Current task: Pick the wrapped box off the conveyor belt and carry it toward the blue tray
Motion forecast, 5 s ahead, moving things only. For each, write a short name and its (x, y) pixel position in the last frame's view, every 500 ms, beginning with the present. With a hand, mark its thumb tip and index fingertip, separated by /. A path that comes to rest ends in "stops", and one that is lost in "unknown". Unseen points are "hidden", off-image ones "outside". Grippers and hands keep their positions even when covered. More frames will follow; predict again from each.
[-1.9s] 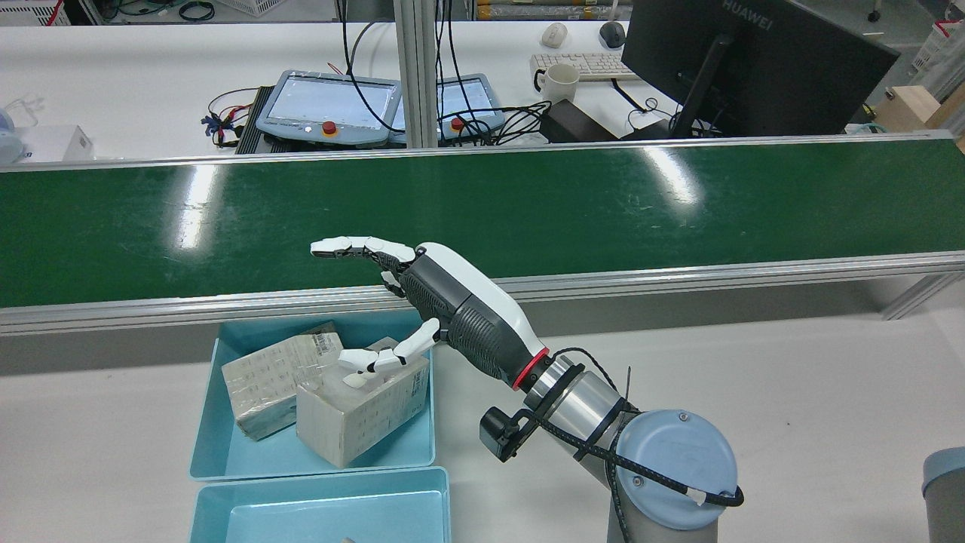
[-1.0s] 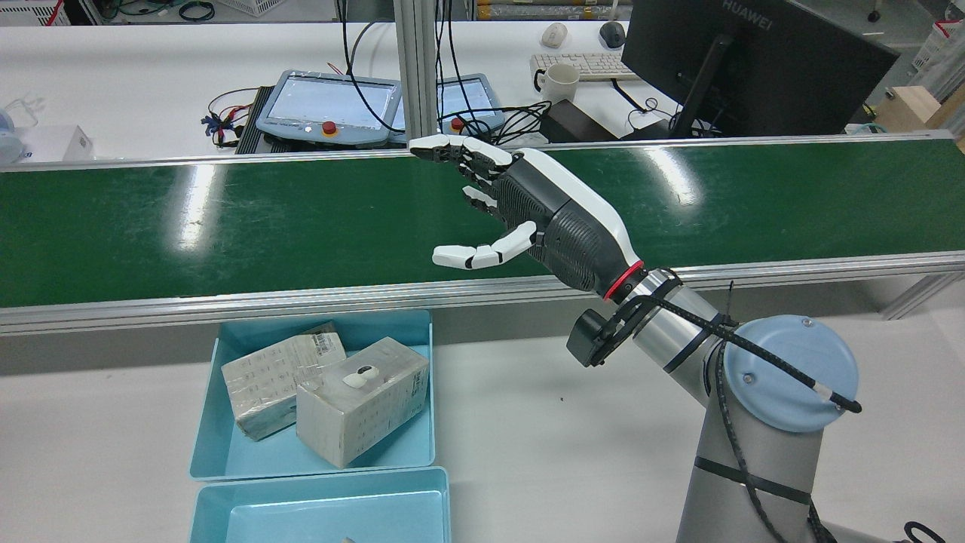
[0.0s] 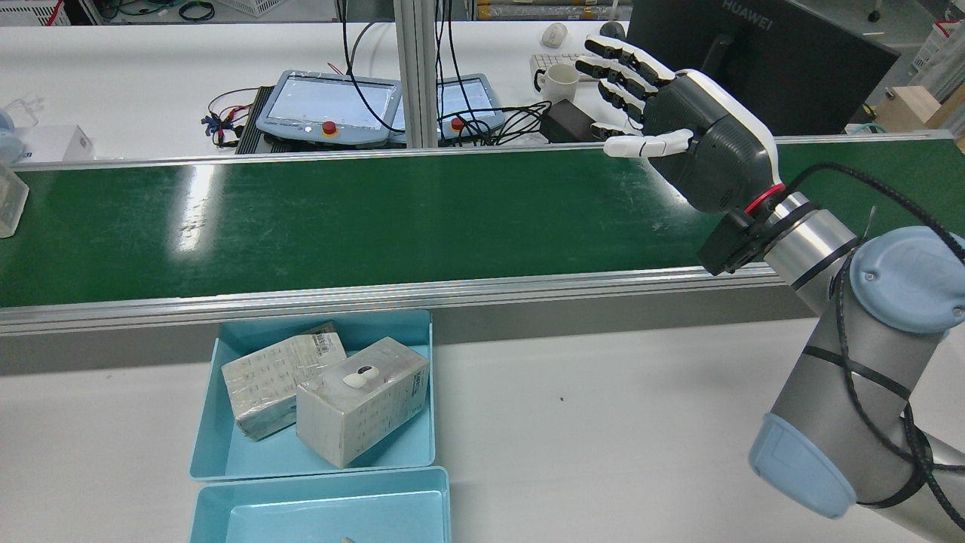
large plastic-wrapped white box: (0, 175) (5, 173) (17, 171) (43, 169) (64, 168) (89, 167) (115, 166) (144, 165) (174, 163) (202, 162) (232, 160)
five-fingered robot hand: (605, 146)/(585, 42) (602, 138)/(589, 47) (607, 125)/(598, 40) (588, 118)/(590, 37) (568, 114)/(581, 37) (563, 114)/(571, 38) (561, 115)/(559, 40) (561, 115)/(558, 41) (558, 117)/(555, 47) (586, 108)/(581, 41) (621, 82)/(610, 20)

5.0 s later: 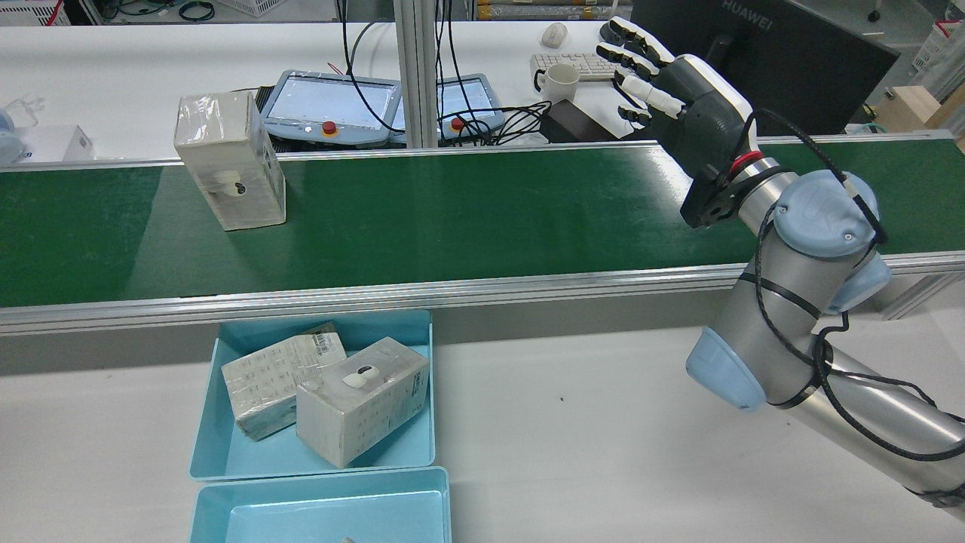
large plastic-wrapped white box: (231, 160) (258, 160) (285, 158) (313, 157) (339, 156) (366, 155) (395, 154) (421, 153) (449, 151) (473, 151) (498, 150)
five-fingered robot hand: (621, 81)/(611, 20) (610, 92)/(602, 32) (586, 107)/(581, 53) (580, 93)/(576, 52) (594, 91)/(579, 45) (591, 94)/(578, 48) (575, 100)/(573, 59) (580, 117)/(566, 71) (570, 134)/(559, 79) (556, 156)/(555, 81) (547, 168)/(553, 81)

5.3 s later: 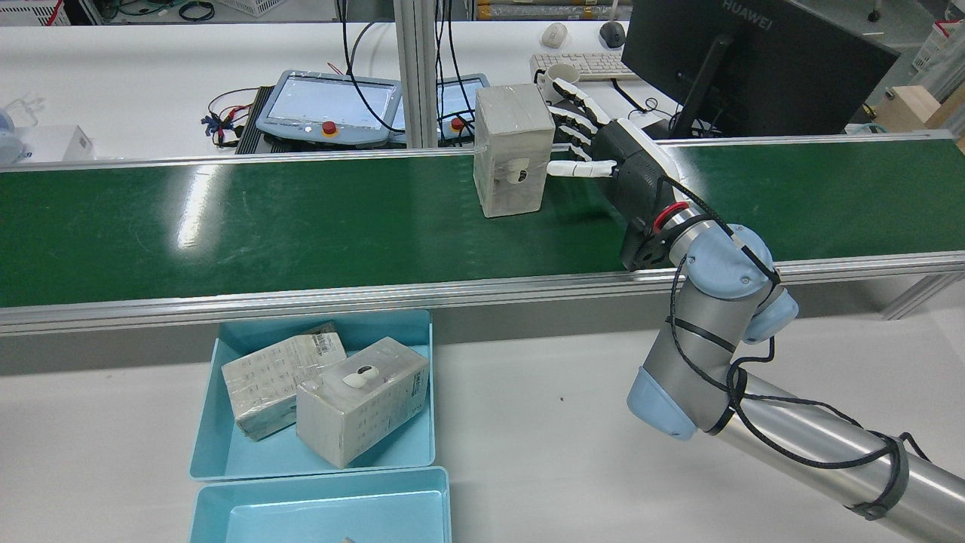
large plastic-wrapped white box: (513, 149) (538, 148) (558, 149) (563, 146) (557, 139) (489, 192) (409, 287) (373, 365) (367, 432) (369, 477) (352, 487)
five-fingered robot hand: (547, 167)/(553, 81) (549, 164)/(553, 82) (550, 159)/(553, 89) (551, 146)/(550, 91) (553, 127)/(545, 86) (493, 181)/(476, 133) (408, 293)/(395, 220) (358, 410)/(352, 287) (345, 525)/(339, 341) (380, 541)/(338, 381) (380, 541)/(285, 367)

